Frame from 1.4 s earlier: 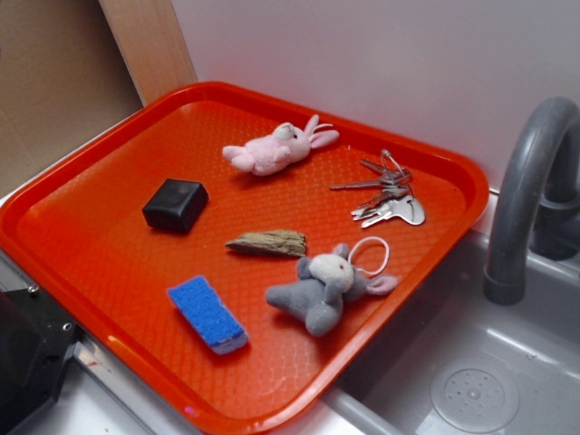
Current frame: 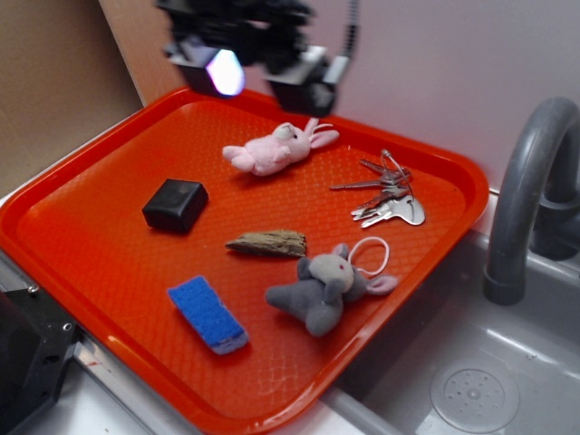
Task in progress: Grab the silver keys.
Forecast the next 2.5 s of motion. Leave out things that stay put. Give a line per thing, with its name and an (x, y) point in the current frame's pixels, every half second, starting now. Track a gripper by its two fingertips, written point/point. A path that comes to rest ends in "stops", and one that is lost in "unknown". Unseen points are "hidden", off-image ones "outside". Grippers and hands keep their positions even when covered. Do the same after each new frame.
silver keys: (384, 192) (384, 192) (384, 192) (387, 194) (364, 175) (334, 152)
robot's right gripper: (228, 79)/(297, 89) (322, 134)/(402, 141) (382, 167)/(461, 167) (404, 179)/(448, 180) (387, 187)/(407, 191) (327, 123)/(345, 130)

